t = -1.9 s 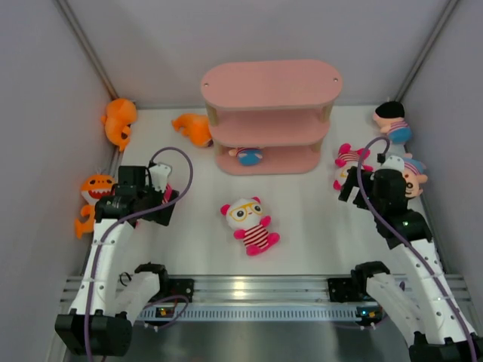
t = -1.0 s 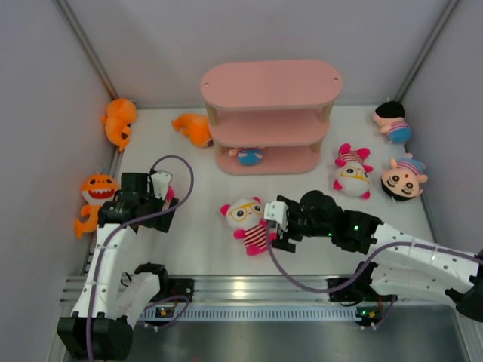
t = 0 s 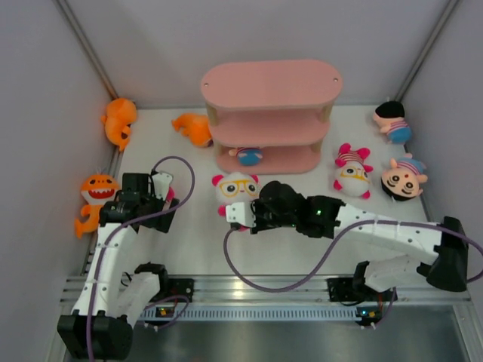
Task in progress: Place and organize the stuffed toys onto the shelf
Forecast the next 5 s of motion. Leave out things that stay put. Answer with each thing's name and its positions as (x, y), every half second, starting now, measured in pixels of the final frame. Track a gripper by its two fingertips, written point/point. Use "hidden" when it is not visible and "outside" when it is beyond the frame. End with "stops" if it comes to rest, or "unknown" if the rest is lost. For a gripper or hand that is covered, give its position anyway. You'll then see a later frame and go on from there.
pink and white panda plush: (237, 198) (290, 77) (311, 70) stops
pink and white panda plush: (352, 172) (352, 172) (352, 172) (352, 172) (352, 172) (355, 166) (364, 130) (290, 147) (235, 200) (224, 223) (222, 219)
robot's left gripper: (142, 214)/(167, 224) (142, 214)/(167, 224) (142, 214)/(167, 224) (142, 214)/(167, 224) (142, 214)/(167, 224) (142, 214)/(167, 224) (145, 205)/(171, 216) (166, 181)/(188, 199) (176, 199)/(189, 225) (189, 206)/(190, 237) (196, 225)/(196, 226)
robot's right gripper: (249, 215)/(249, 213) (302, 95)/(303, 93) (314, 90)/(316, 87) (315, 104)/(340, 72) (350, 157)/(379, 164) (351, 178)/(355, 180) (407, 138)/(408, 139) (308, 147)/(308, 145) (246, 210)/(246, 208) (234, 213)/(233, 212) (234, 212)/(230, 201)

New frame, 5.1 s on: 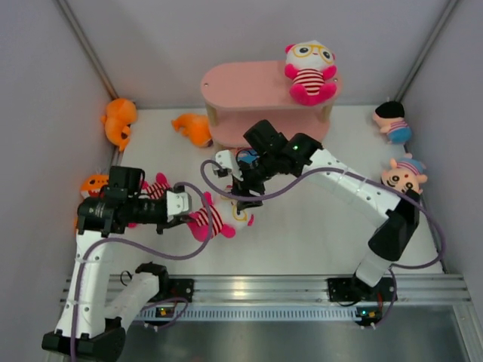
pink and white panda plush: (222, 216) (181, 120) (206, 54) (267, 69) stops
pink and white panda plush: (146, 201) (146, 201) (146, 201) (146, 201) (146, 201) (146, 201) (146, 201) (146, 200) (143, 179) (135, 111) (187, 74)
robot's left gripper: (195, 217)/(195, 219) (160, 143)/(161, 144) (200, 69)/(202, 69) (254, 83)/(255, 84) (257, 86)/(261, 90) (159, 78)/(195, 98) (134, 190)/(156, 196) (157, 188)/(177, 196) (166, 193)/(166, 193) (136, 98)/(137, 98) (186, 82)/(187, 82)
robot's right gripper: (237, 208)/(234, 189) (281, 180)/(295, 146) (297, 176)/(318, 148) (321, 180)/(345, 153) (317, 183)/(342, 156) (313, 186)/(336, 160) (304, 196)/(325, 168) (307, 199)/(328, 171) (303, 201)/(323, 173) (305, 201)/(326, 173) (307, 202)/(328, 174)

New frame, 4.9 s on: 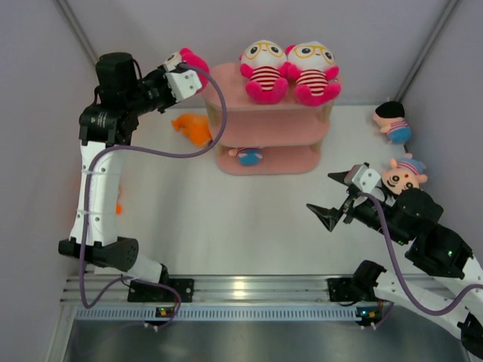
pink and white panda plush: (183, 72) (207, 82) (208, 84) (208, 84) (208, 84) (210, 84) (215, 80) (222, 75) stops
robot's left gripper: (182, 83)/(182, 83) (211, 104)/(211, 105) (211, 111)/(211, 111) (211, 112)/(211, 112) (211, 112)/(211, 112) (210, 112)/(210, 112) (200, 102)/(200, 136) (153, 120)/(177, 146) (152, 129)/(178, 153) (158, 159)/(180, 180) (156, 170)/(178, 190)
robot's right gripper: (307, 202)/(328, 174) (300, 201)/(320, 174) (279, 155)/(303, 125) (239, 117)/(254, 86) (221, 111)/(232, 78) (220, 104)/(220, 102) (223, 94)/(224, 92) (227, 82)/(228, 81) (222, 98)/(243, 77) (283, 80)/(319, 55) (382, 137)/(411, 149)

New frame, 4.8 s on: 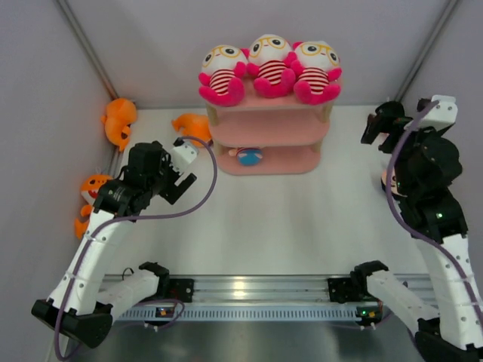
black-haired boy doll: (392, 121) (392, 121) (392, 122) (388, 119) (380, 101) (309, 132) (249, 174) (213, 205) (211, 204) (213, 199) (212, 197)
robot's left gripper: (155, 165)/(178, 186) (156, 182)/(177, 203) (157, 186)/(175, 207) (162, 186)/(179, 207) (169, 188)/(185, 210) (171, 191)/(188, 214) (176, 193)/(191, 219) (189, 194)/(199, 222) (198, 206)/(199, 207) (200, 199)/(201, 201) (200, 198)/(201, 200)
robot's right gripper: (371, 114)/(410, 119) (387, 128)/(407, 142) (376, 132)/(399, 135) (387, 134)/(388, 134) (372, 110)/(373, 110) (329, 142)/(331, 141) (239, 206)/(239, 205) (225, 214)/(225, 213) (224, 216)/(227, 203) (243, 234)/(240, 214) (232, 215)/(223, 208)

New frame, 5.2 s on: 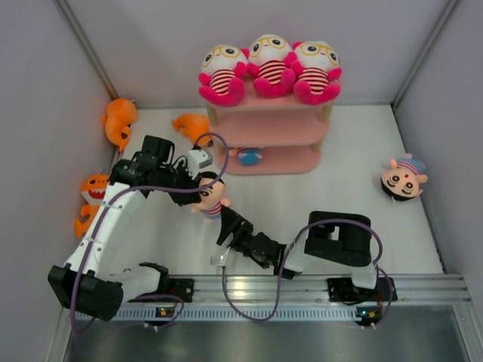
black-haired boy doll: (211, 196) (211, 194) (218, 191) (248, 199) (275, 182) (289, 156) (284, 145) (275, 144) (270, 143) stops
robot's left gripper: (199, 198)/(201, 200) (199, 198)/(200, 200) (194, 187)/(205, 202) (184, 183)/(201, 202) (177, 183)/(195, 204) (177, 184)/(195, 205) (177, 186)/(195, 206) (177, 188)/(194, 209) (177, 188)/(194, 209) (178, 189)/(195, 209) (180, 194)/(196, 215)
robot's right gripper: (230, 211)/(221, 206) (221, 204)/(219, 203) (231, 197)/(231, 196) (264, 212)/(264, 211) (292, 194)/(292, 193) (300, 172)/(301, 172) (293, 160)/(293, 159) (286, 159)/(286, 158) (279, 156)/(280, 155) (281, 166)/(294, 147) (337, 157)/(363, 157)

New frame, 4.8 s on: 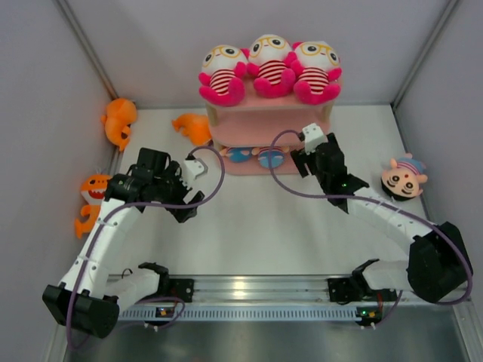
black-haired boy doll: (404, 179) (403, 178) (400, 175) (378, 180) (326, 194) (291, 223) (278, 234) (278, 232) (275, 226) (293, 199) (313, 172)
robot's left gripper: (179, 193)/(196, 213) (180, 195)/(196, 215) (182, 196)/(197, 216) (182, 196)/(197, 216) (180, 196)/(195, 217) (173, 198)/(191, 218) stops
robot's right gripper: (304, 158)/(328, 148) (394, 146)/(417, 158) (393, 152)/(413, 162) (397, 165)/(397, 166) (320, 169)/(321, 169) (260, 239)/(259, 237) (255, 236)/(264, 220) (256, 241)/(272, 232) (261, 244)/(264, 241) (303, 207)/(303, 203) (316, 183)/(316, 180)

